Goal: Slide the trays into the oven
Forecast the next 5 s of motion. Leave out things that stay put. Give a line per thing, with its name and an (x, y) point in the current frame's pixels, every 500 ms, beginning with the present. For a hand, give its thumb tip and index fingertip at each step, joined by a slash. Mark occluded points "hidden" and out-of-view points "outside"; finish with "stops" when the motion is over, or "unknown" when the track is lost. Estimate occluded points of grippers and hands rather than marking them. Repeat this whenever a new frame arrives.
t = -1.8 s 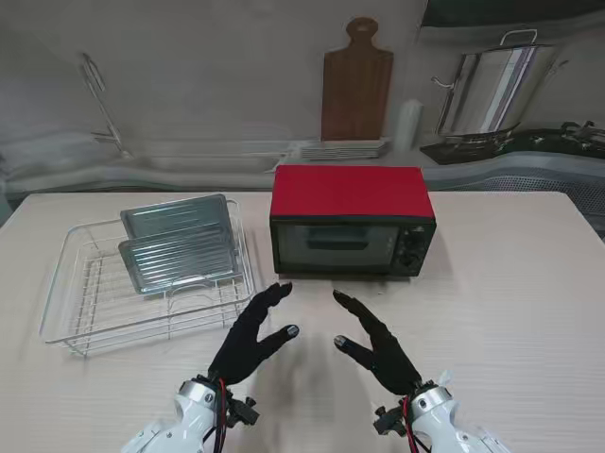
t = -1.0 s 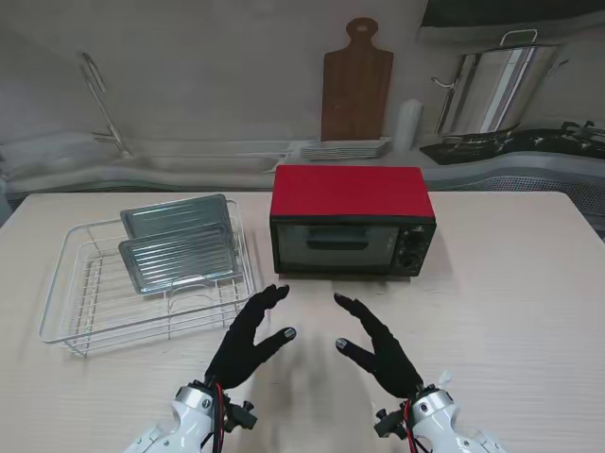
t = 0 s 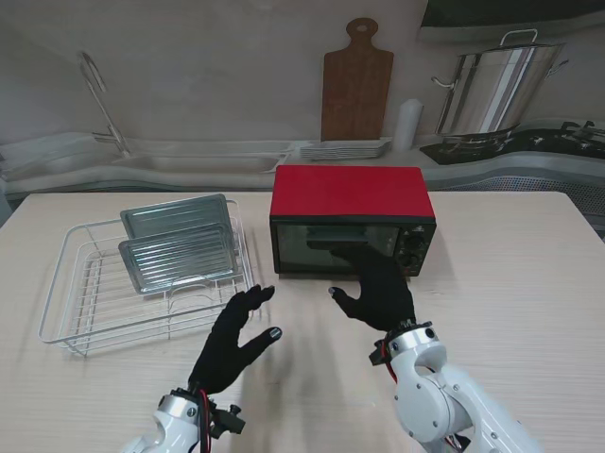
glass oven door: (337, 248) (337, 248) (337, 248) (337, 251) (337, 261) (337, 275) (337, 285) (337, 293) (337, 300) stops
right hand: (331, 290)/(331, 251) (329, 277)/(328, 240) (330, 279)/(329, 240) (330, 287)/(331, 248) (331, 308)/(333, 269) (334, 332)/(335, 293) (337, 348)/(336, 308) (338, 361)/(335, 321) (337, 374)/(333, 334) (336, 375)/(333, 335) (337, 369)/(334, 325)

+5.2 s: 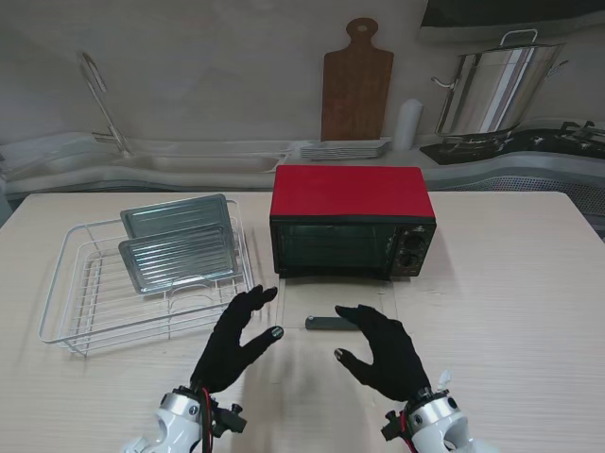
ribbed metal tray: (180, 259) (180, 259) (180, 259) (180, 259) (180, 259) (180, 259) (179, 259) (176, 259) (173, 251) (182, 245) (221, 263)
left hand: (281, 331)/(276, 289) (283, 327)/(278, 287) (268, 308)/(262, 267) (199, 268)/(195, 232) (155, 233)/(146, 208) (149, 237)/(142, 223) (152, 245)/(151, 232) (148, 248)/(150, 235) (144, 244)/(147, 227) (147, 239)/(150, 222) (181, 254)/(186, 237)
right hand: (337, 353)/(336, 308) (331, 321)/(331, 275) (323, 326)/(321, 279) (328, 323)/(327, 277) (330, 323)/(328, 278) (331, 322)/(330, 279) (331, 323)/(330, 280) (332, 323)/(331, 281) (332, 321)/(331, 278) (333, 319)/(331, 275) (325, 318)/(326, 273)

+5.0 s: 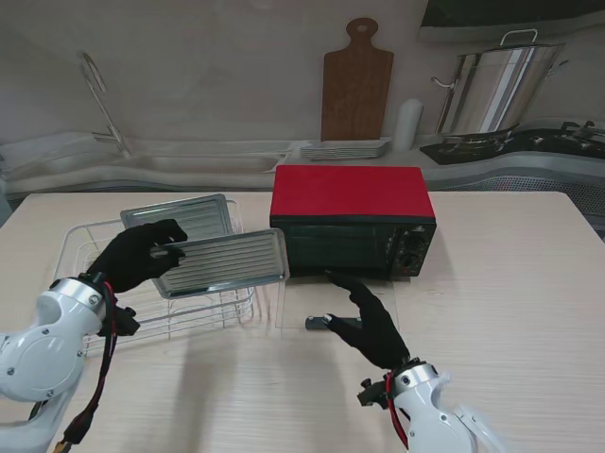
ribbed metal tray: (221, 263) (258, 278) (279, 286) (287, 287) (289, 286) (291, 287) (302, 280) (314, 271) (321, 263) (334, 270) (335, 270)
left hand: (181, 254)/(186, 237) (220, 265)/(225, 248) (240, 269)/(246, 251) (247, 270)/(256, 252) (247, 267)/(261, 247) (249, 266)/(258, 230) (236, 258)/(238, 214) (237, 274)/(241, 231) (246, 296)/(251, 254) (266, 306)/(279, 264) (267, 289)/(278, 247)
right hand: (325, 318)/(326, 273) (316, 315)/(321, 270) (315, 309)/(327, 279) (320, 309)/(328, 296) (320, 310)/(327, 301) (326, 307)/(331, 301) (335, 303)/(339, 302) (344, 294)/(346, 298) (352, 287)/(352, 293) (362, 293)/(360, 299) (363, 290)/(361, 296)

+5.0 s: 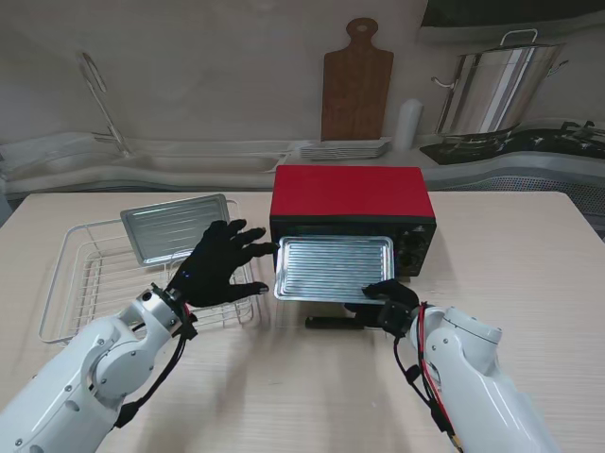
right hand: (363, 290)/(361, 296) (364, 289)/(362, 296) (364, 288)/(362, 295) (364, 288)/(362, 295) (361, 291)/(359, 298) (362, 288)/(360, 295) (364, 286)/(362, 294) (364, 288)/(362, 294) (362, 284)/(360, 291) (363, 280)/(361, 287) (362, 278)/(360, 285)

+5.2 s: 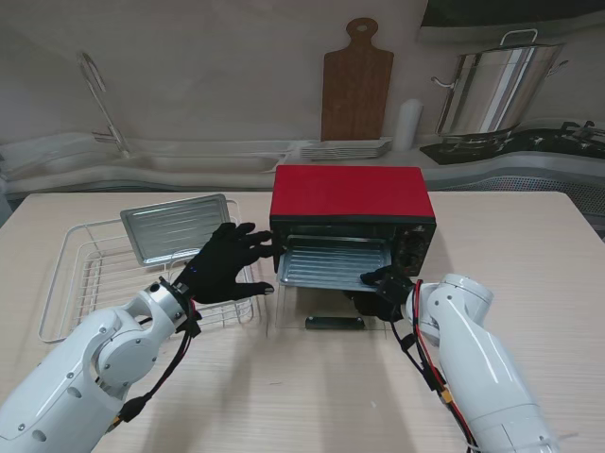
ribbed metal tray: (336, 261) (336, 261) (336, 260) (337, 261) (337, 260) (337, 258) (337, 254) (337, 252) stops
right hand: (361, 277)/(359, 284) (361, 275)/(359, 283) (362, 274)/(360, 282) (364, 273)/(362, 281) (365, 272)/(363, 280) (364, 270)/(362, 279) (363, 266)/(361, 275) (363, 263)/(360, 272) (364, 259)/(359, 269) (365, 255)/(358, 267) (372, 252)/(359, 269)

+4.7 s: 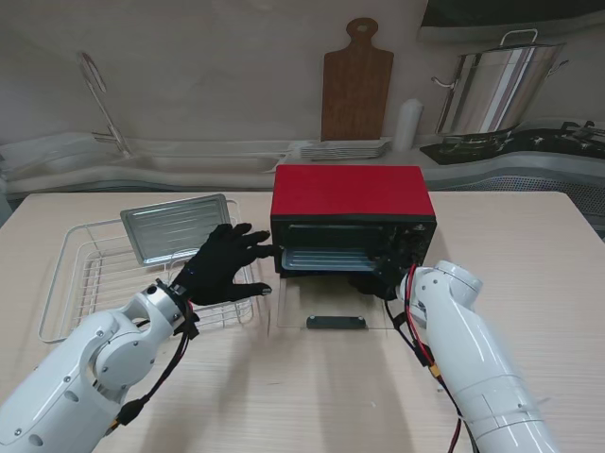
right hand: (368, 254)/(358, 267) (376, 250)/(359, 270) (386, 250)/(363, 273) (391, 253)/(369, 276) (395, 261)/(376, 280) (400, 277)/(379, 286) (382, 293)/(368, 292) (349, 301)/(343, 286) (329, 308)/(324, 286) (319, 307)/(315, 285) (319, 298)/(316, 277)

